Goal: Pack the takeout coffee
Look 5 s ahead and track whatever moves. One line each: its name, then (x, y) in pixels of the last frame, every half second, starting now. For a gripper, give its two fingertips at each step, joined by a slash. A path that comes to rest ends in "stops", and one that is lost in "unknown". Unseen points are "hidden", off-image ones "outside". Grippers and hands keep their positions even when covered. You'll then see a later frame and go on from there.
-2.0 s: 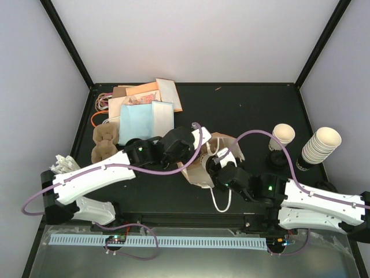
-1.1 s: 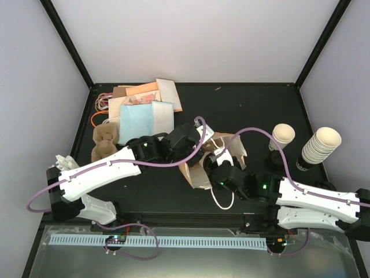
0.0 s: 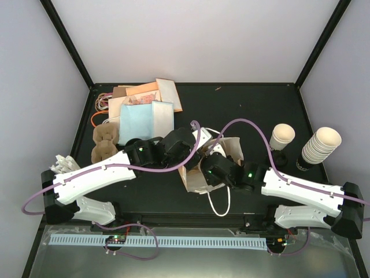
white coffee cup with black lid: (208, 164) (208, 166) hidden (219, 158) (219, 160) (219, 162) stops
left gripper: (194, 165)/(200, 158) (191, 170)/(199, 163) (190, 174)/(198, 166) (190, 171)/(198, 163) (189, 155)/(194, 145) (187, 139)/(190, 128) (197, 131)/(198, 123) (203, 135)/(206, 130) (206, 139)/(209, 136) stops
right gripper: (202, 169)/(212, 156) (203, 169)/(214, 156) (208, 165)/(219, 154) (213, 163)/(225, 153) (213, 165)/(225, 155) (212, 167)/(224, 156) stops

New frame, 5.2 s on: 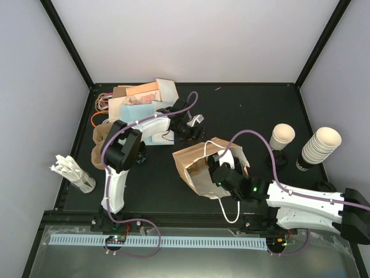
brown paper bag with white handles: (210, 167) (211, 169) (212, 172) (213, 173) (213, 170) (213, 167) (212, 165) (209, 165) (207, 162) stops
white coffee cup with black lid: (215, 163) (216, 165) (217, 168) (218, 170) hidden hidden hidden hidden hidden hidden hidden
left gripper: (203, 140)/(206, 136) (206, 142)/(209, 138) (210, 145)/(213, 141) (213, 147)/(216, 143) (211, 147)/(214, 143) (209, 146)/(212, 142) (204, 142)/(206, 137) (193, 133)/(196, 126) (185, 130)/(187, 120) (178, 134)/(180, 123) (183, 145)/(187, 137)

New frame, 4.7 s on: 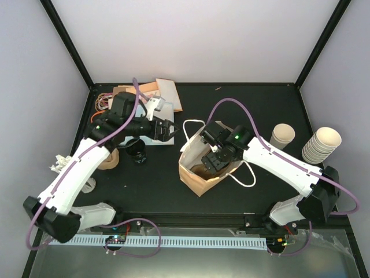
brown paper bag with white handles: (208, 159) (207, 160) (204, 162) (203, 151) (203, 136) (205, 127) (206, 121) stops
white coffee cup with black lid: hidden hidden hidden hidden (207, 136) (208, 127) (210, 121) stops
brown pulp cup carrier: (206, 169) (205, 171) (202, 169) (201, 159) (201, 145) (202, 136) (204, 129) stops
left gripper: (175, 136)/(177, 126) (188, 151)/(193, 144) (184, 151)/(188, 144) (187, 141)/(191, 134) (190, 129)/(194, 123) (193, 112)/(196, 104) (195, 98)/(196, 89) (182, 112)/(185, 103) (164, 143)/(167, 132) (155, 163)/(157, 153) (154, 169)/(155, 159)
right gripper: (206, 167)/(219, 159) (205, 169)/(217, 160) (204, 168)/(216, 159) (216, 151)/(220, 140) (232, 136)/(229, 120) (240, 144)/(238, 127) (246, 153)/(246, 134) (242, 163)/(241, 144) (232, 172)/(232, 156) (228, 177)/(227, 162) (225, 179)/(223, 164)

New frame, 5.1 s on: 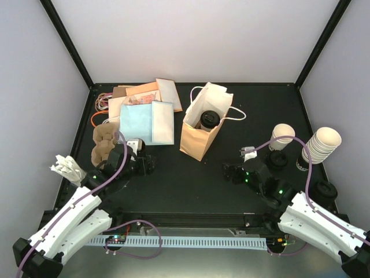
left gripper: (153, 170)/(155, 160) (140, 160)/(145, 153) (134, 157)/(146, 155) (132, 156)/(146, 155) (132, 156)/(145, 155) (132, 155)/(145, 156) stops

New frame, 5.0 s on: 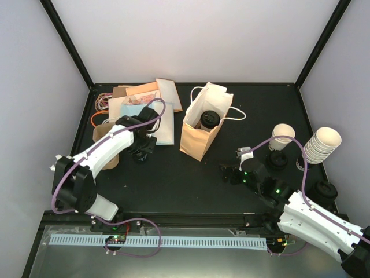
black paper cup: (139, 150) (140, 149) (159, 153) (178, 156) (215, 175) (233, 172) (231, 172) (213, 175) (201, 177) stops
left gripper: (132, 152)/(147, 157) (132, 152)/(146, 159) (157, 158)/(166, 157) (182, 164)/(186, 155) (222, 184)/(224, 171) (239, 181)/(240, 167) (226, 176)/(227, 160) (190, 167)/(192, 152) (163, 165)/(165, 149) (160, 168)/(164, 152) (160, 167)/(167, 150)
right gripper: (223, 180)/(220, 165) (223, 180)/(220, 166) (225, 179)/(222, 164) (226, 178)/(224, 163) (235, 176)/(234, 161) (239, 174)/(240, 159) (241, 171)/(243, 157) (240, 168)/(243, 153) (237, 166)/(241, 151) (245, 161)/(251, 146) (258, 155)/(266, 142)

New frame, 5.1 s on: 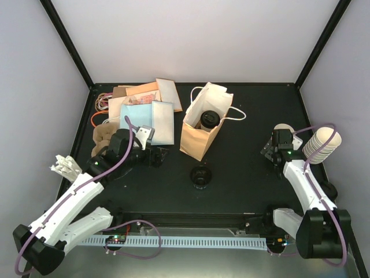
left gripper: (160, 166)/(168, 150) (159, 169)/(168, 153) (159, 170)/(168, 153) (159, 170)/(168, 153) (159, 170)/(168, 153) (159, 170)/(168, 153) (160, 171)/(170, 155) (177, 181)/(187, 168) (207, 194)/(218, 184) (239, 181)/(249, 172) (239, 174)/(248, 166)
right gripper: (261, 153)/(271, 141) (264, 153)/(271, 144) (264, 154)/(270, 145) (263, 154)/(268, 146) (258, 156)/(263, 147) (254, 157)/(259, 147) (254, 157)/(259, 148) (254, 158)/(259, 149) (255, 160)/(261, 151) (258, 160)/(264, 151) (258, 159)/(264, 151)

